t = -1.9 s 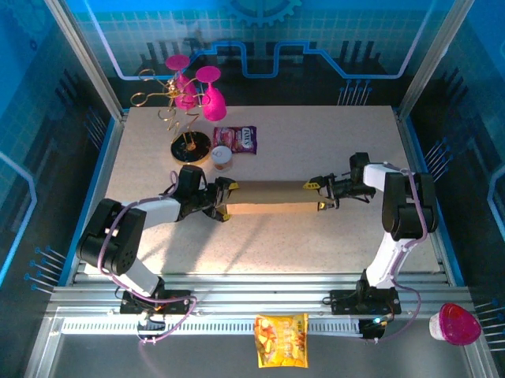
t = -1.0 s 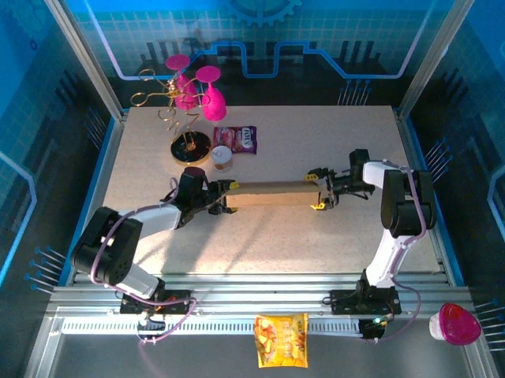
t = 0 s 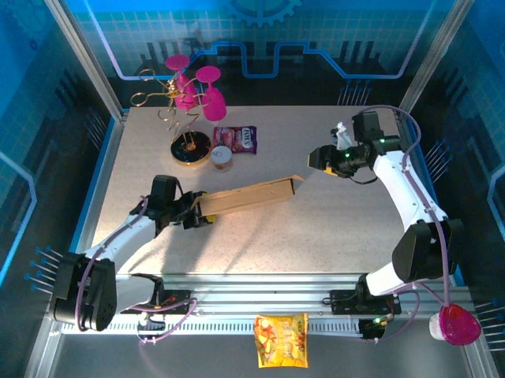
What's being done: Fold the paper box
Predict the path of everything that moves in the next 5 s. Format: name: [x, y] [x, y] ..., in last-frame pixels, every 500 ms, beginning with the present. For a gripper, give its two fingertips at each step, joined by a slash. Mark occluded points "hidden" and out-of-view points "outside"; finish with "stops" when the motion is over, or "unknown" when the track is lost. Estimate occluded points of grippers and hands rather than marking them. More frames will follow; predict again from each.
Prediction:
brown cardboard box: [247, 197] [242, 194] [242, 192] [243, 190] [244, 189] [243, 188] [243, 187] [242, 186] [239, 184] stops
robot's left gripper: [214, 216]/[211, 202] [211, 214]/[208, 200] [211, 211]/[209, 196] [212, 210]/[209, 195] [208, 211]/[205, 196] [208, 210]/[206, 196] [209, 210]/[206, 196] [210, 208]/[206, 192] [197, 215]/[197, 188] [169, 186]/[175, 175] [175, 181]/[188, 179]
robot's right gripper: [309, 164]/[323, 170] [295, 167]/[307, 159] [293, 174]/[297, 169] [293, 173]/[294, 172] [291, 167]/[291, 167] [290, 165]/[290, 165] [287, 165]/[288, 164] [288, 163]/[288, 163] [284, 158]/[284, 158] [281, 155]/[282, 155] [280, 154]/[280, 154]

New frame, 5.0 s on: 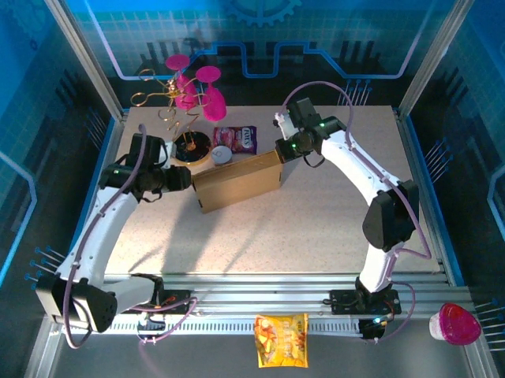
robot's left gripper: [175, 181]/[188, 179] [183, 180]/[191, 179] [188, 180]/[189, 179] [189, 180]/[190, 179] [191, 179]/[191, 179] [188, 184]/[194, 182] [178, 189]/[188, 172] [194, 184]/[192, 162] [197, 182]/[193, 162] [190, 187]/[191, 164] [199, 192]/[198, 168]

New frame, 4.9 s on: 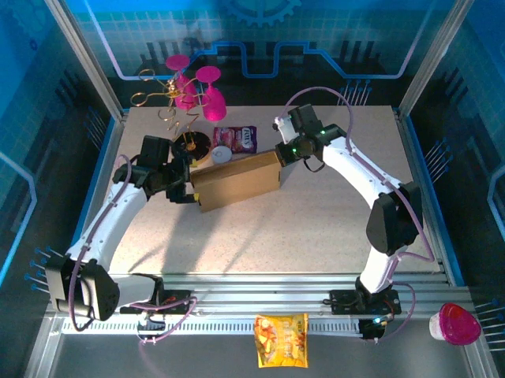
robot's left gripper: [197, 193]/[196, 168] [203, 189]/[201, 174] [203, 189]/[201, 174] [203, 189]/[201, 174] [203, 190]/[201, 174] [200, 194]/[198, 173] [198, 195]/[198, 178] [200, 190]/[200, 184] [200, 190]/[200, 184] [200, 190]/[200, 184] [206, 194]/[207, 185]
robot's right gripper: [279, 156]/[279, 155] [279, 156]/[279, 156] [280, 156]/[292, 156] [277, 144]/[284, 158] [275, 149]/[278, 160] [277, 155]/[278, 158] [277, 157]/[278, 159] [278, 157]/[279, 160] [285, 150]/[292, 164] [275, 159]/[280, 168] [284, 162]/[288, 169]

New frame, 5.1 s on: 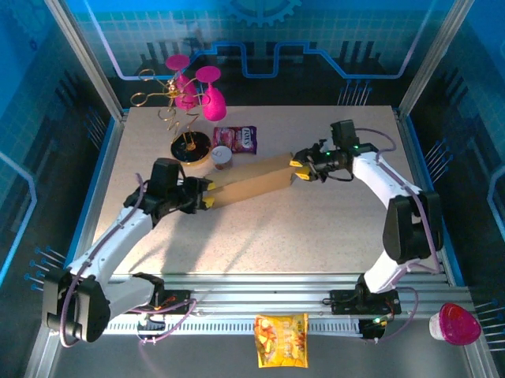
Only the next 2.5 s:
brown cardboard box: [248, 183] [266, 187] stops
robot's left gripper: [213, 198]/[214, 188] [225, 219]/[229, 206] [180, 186]/[192, 162] [138, 212]/[165, 199] [156, 190]/[183, 186] [159, 178]/[185, 175]
robot's right gripper: [291, 165]/[296, 172] [322, 197]/[329, 204] [340, 158]/[367, 173] [344, 199]/[374, 200] [325, 185]/[352, 181] [326, 177]/[353, 173]

